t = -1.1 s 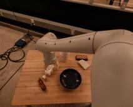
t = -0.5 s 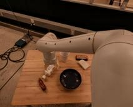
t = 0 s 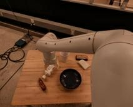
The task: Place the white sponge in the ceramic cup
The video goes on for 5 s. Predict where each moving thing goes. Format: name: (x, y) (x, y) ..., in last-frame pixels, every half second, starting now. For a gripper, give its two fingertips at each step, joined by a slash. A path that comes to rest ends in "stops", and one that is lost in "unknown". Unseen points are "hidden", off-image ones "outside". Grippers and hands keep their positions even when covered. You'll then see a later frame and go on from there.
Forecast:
robot's right gripper: (46, 70)/(59, 69) (46, 70)/(59, 69) (46, 70)/(59, 69) (46, 70)/(59, 69) (59, 67)/(71, 68) (70, 64)/(81, 67) (75, 65)/(86, 67) (78, 66)/(88, 64) (79, 67)/(88, 64) stops

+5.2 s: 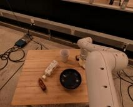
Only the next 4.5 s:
white sponge: (84, 64) (82, 60) (80, 57) (78, 54) (71, 52) (65, 50) (65, 52) stops
robot's right gripper: (81, 66)/(87, 64) (83, 63)/(84, 62) (80, 59)/(81, 58) (75, 53)/(76, 52) (69, 49)/(70, 49) (64, 50)/(65, 50) (63, 51)/(64, 51) (63, 51)/(64, 51) (61, 52)/(65, 50) (59, 53)/(68, 48)

